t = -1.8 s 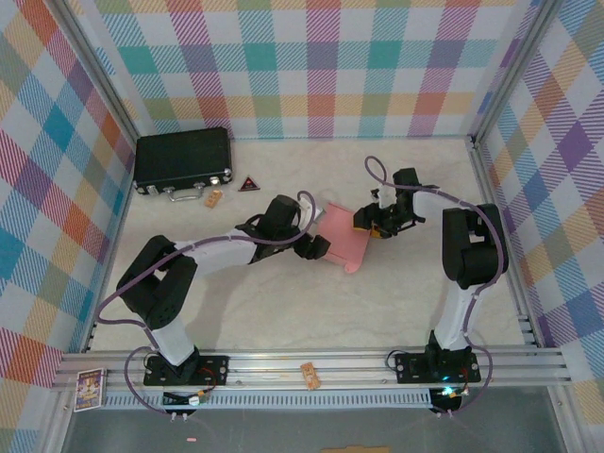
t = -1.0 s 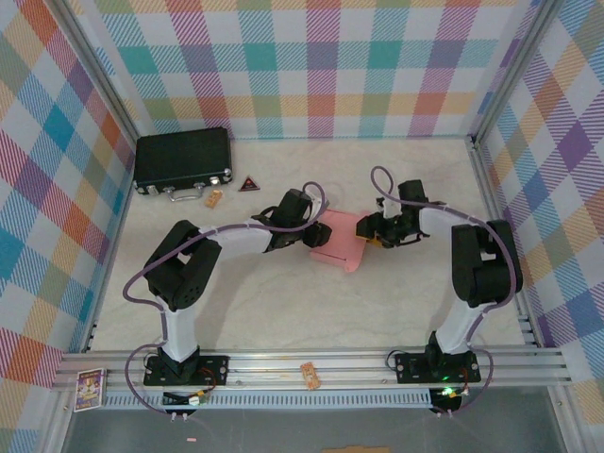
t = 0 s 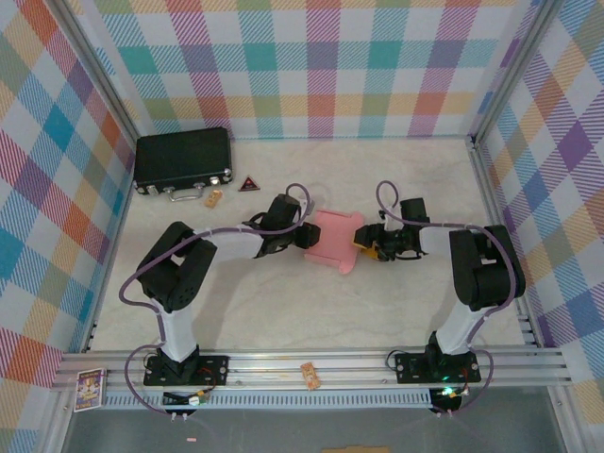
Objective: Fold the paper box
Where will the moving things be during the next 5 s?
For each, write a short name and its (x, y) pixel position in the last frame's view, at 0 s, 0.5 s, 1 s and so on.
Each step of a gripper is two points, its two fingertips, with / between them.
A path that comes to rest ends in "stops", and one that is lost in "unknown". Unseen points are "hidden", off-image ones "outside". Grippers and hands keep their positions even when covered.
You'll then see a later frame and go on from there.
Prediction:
pink paper box: (335, 241) (330, 239) (323, 237) (322, 236) (321, 236) (321, 236) (322, 236) (320, 235) (317, 233) (314, 227) (312, 222)
robot's left gripper: (307, 230)/(316, 233) (304, 230)/(312, 232) (297, 229)/(304, 230) (294, 232)/(305, 233) (288, 225)/(304, 230) (289, 233)/(304, 243) (288, 228)/(305, 241) (292, 227)/(306, 233) (294, 228)/(307, 232) stops
robot's right gripper: (351, 242)/(361, 251) (345, 239)/(355, 249) (340, 241)/(348, 248) (340, 241)/(341, 243) (340, 237)/(340, 238) (340, 237)/(340, 238) (340, 239)/(344, 244) (334, 237)/(339, 243) (327, 236)/(330, 241) (326, 225)/(329, 230) (317, 213)/(321, 218)

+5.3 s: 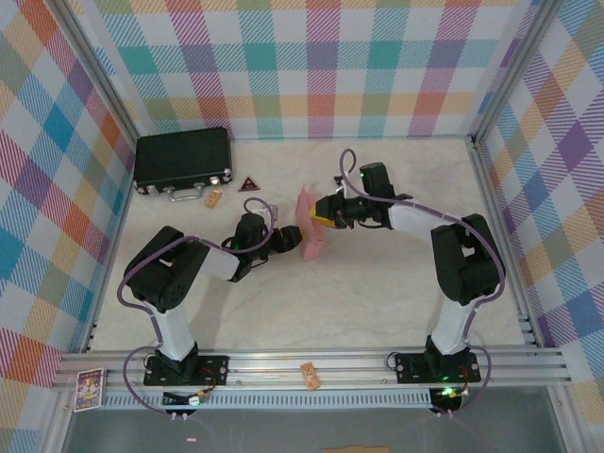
robot's left gripper: (289, 235)/(300, 232) (276, 228)/(291, 225) (276, 209)/(284, 207) (293, 205)/(300, 204) (280, 201)/(289, 199) (280, 199)/(294, 195) (289, 209)/(301, 204) (290, 212)/(302, 206) (287, 214)/(300, 209) (282, 209)/(304, 211) (287, 217)/(305, 222)
robot's right gripper: (310, 214)/(315, 219) (319, 208)/(327, 213) (327, 229)/(332, 231) (314, 250)/(319, 252) (319, 233)/(326, 237) (312, 213)/(321, 221) (310, 216)/(318, 223) (310, 217)/(317, 223) (311, 216)/(320, 223) (325, 216)/(337, 223) (343, 193)/(355, 198)

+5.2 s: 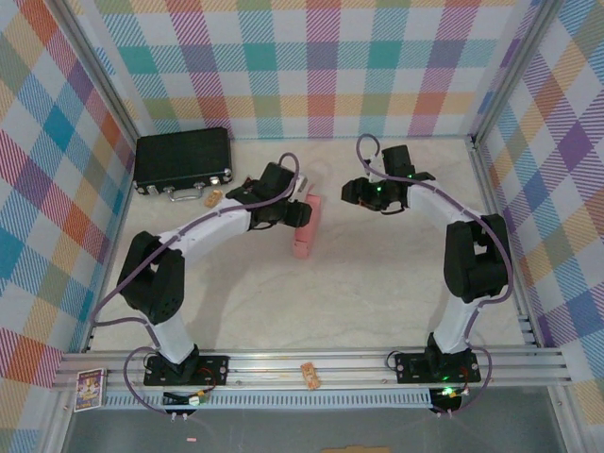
pink paper box: (307, 225) (310, 229) (316, 233) (320, 238) (321, 239) (321, 239) (322, 239) (322, 239) (322, 240) stops
robot's left gripper: (291, 210)/(306, 215) (305, 208)/(305, 208) (316, 214)/(316, 214) (322, 217)/(325, 223) (314, 204)/(326, 226) (284, 214)/(305, 231) (268, 227)/(289, 228) (278, 236)/(293, 236) (286, 233)/(294, 233) (288, 233)/(294, 233) (291, 232)/(293, 232)
robot's right gripper: (343, 197)/(354, 201) (347, 200)/(359, 204) (362, 207)/(374, 209) (355, 225)/(365, 221) (356, 216)/(366, 204) (353, 216)/(360, 203) (347, 218)/(353, 206) (344, 216)/(348, 207) (342, 219)/(346, 213) stops

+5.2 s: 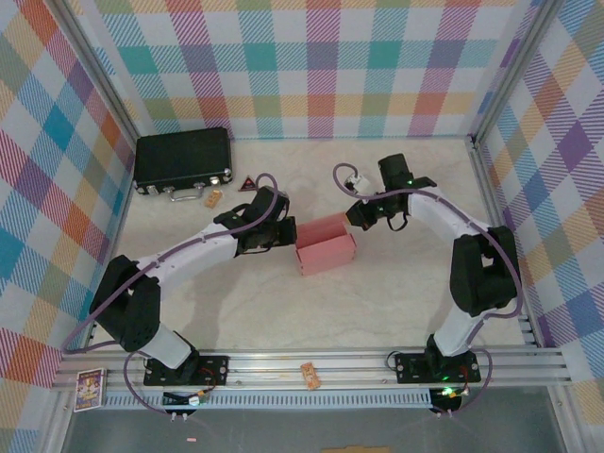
pink paper box: (325, 245) (326, 245) (328, 243) (328, 233) (333, 230) (340, 226) stops
robot's left gripper: (291, 233)/(293, 233) (291, 236)/(292, 236) (291, 235)/(293, 235) (294, 234)/(296, 234) (299, 236)/(301, 236) (319, 236)/(321, 236) (324, 239)/(332, 242) (322, 227)/(339, 234) (307, 213)/(326, 215) (328, 210)/(345, 209) (344, 204)/(356, 203)
robot's right gripper: (346, 219)/(346, 218) (343, 224)/(347, 222) (345, 225)/(354, 219) (355, 223)/(367, 216) (361, 248)/(366, 247) (347, 236)/(352, 236) (345, 234)/(350, 234) (347, 236)/(353, 236) (349, 234)/(356, 235) (346, 237)/(351, 239) (338, 240)/(342, 241)

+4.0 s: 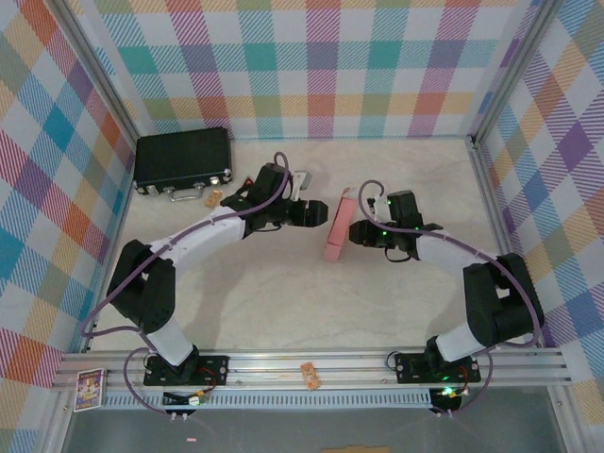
robot's left gripper: (307, 213)/(326, 214) (328, 210)/(345, 209) (344, 204)/(356, 203) (335, 204)/(349, 203) (289, 198)/(308, 198) (296, 225)/(316, 226) (305, 227)/(321, 228) (308, 227)/(321, 229) (307, 227)/(319, 229) (310, 231)/(318, 232) (312, 233)/(318, 234)
robot's right gripper: (349, 234)/(356, 235) (346, 237)/(351, 239) (338, 240)/(342, 241) (348, 235)/(357, 236) (375, 195)/(389, 193) (365, 206)/(373, 197) (368, 201)/(374, 191) (367, 201)/(372, 191) (365, 202)/(369, 192) (363, 202)/(366, 195) (362, 200)/(363, 198)

